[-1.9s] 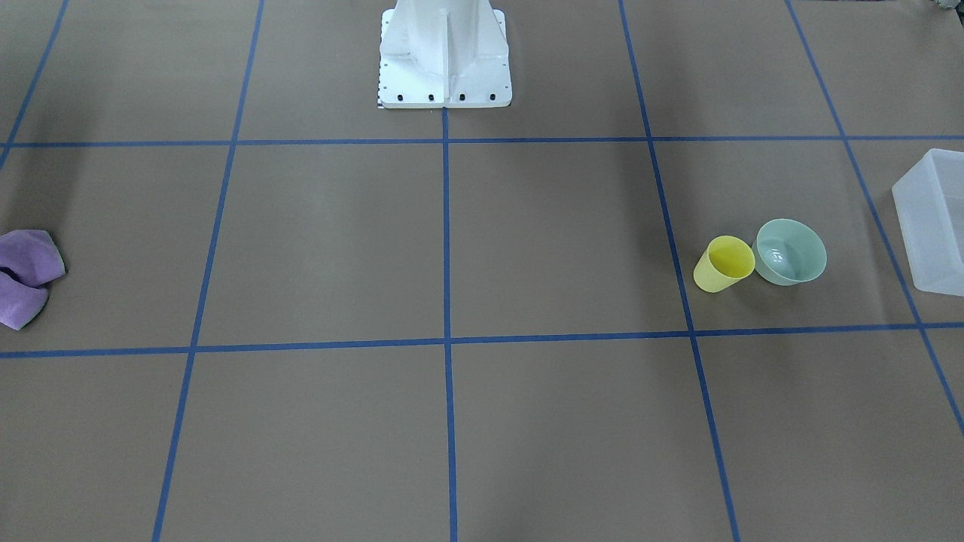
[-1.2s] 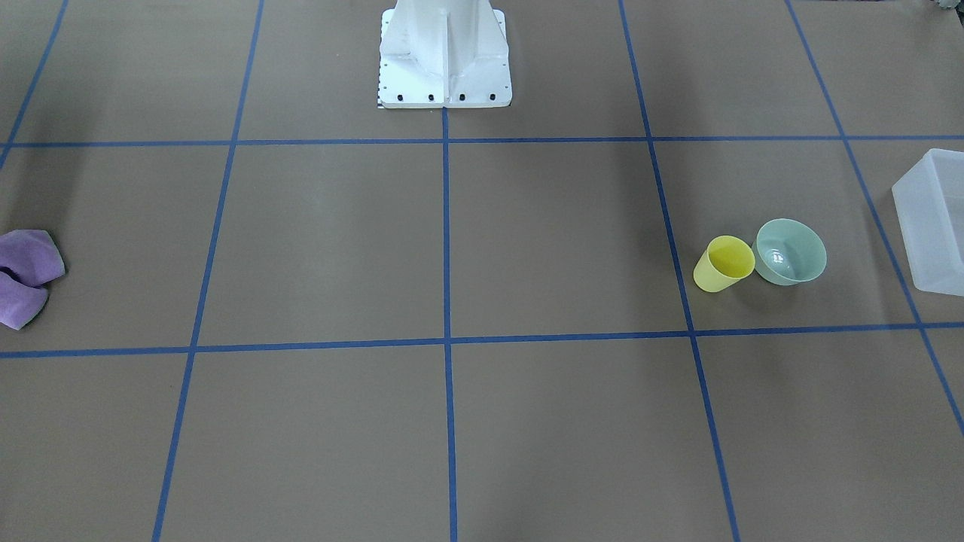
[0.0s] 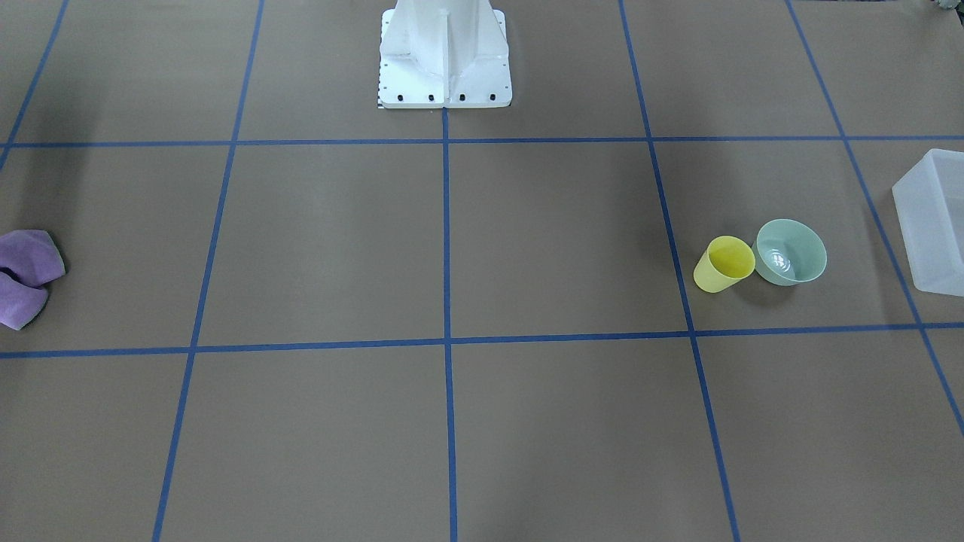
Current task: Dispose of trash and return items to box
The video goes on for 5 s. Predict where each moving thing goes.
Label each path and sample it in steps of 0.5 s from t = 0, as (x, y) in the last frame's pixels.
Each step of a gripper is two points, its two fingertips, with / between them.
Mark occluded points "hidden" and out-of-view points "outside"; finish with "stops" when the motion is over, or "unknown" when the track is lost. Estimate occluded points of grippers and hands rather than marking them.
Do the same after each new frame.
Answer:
yellow cup: (723, 263) (723, 263) (723, 263) (723, 263) (736, 252) (898, 236) hidden hidden hidden hidden hidden
black gripper: outside outside (739, 245)/(792, 257) (730, 266)/(758, 273) (732, 262)/(738, 263) outside outside outside outside outside outside

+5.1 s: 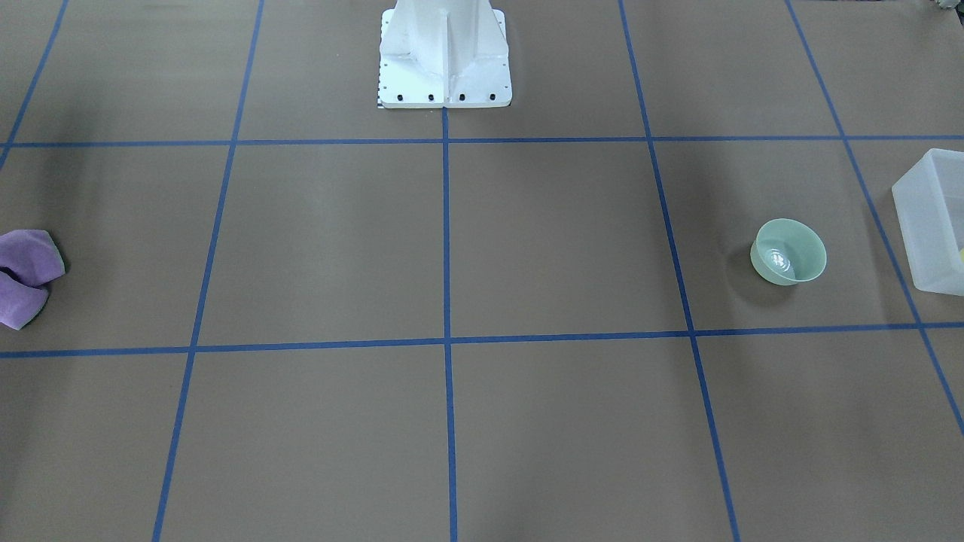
pale green bowl: (789, 251) (789, 251) (789, 251) (789, 251) (836, 239) (884, 226) (923, 215) hidden hidden hidden hidden
black gripper: outside (846, 253)/(907, 271) (815, 264)/(871, 282) (795, 268)/(831, 282) (850, 255)/(875, 266) (908, 241)/(922, 249) (955, 230)/(959, 236) outside outside outside outside

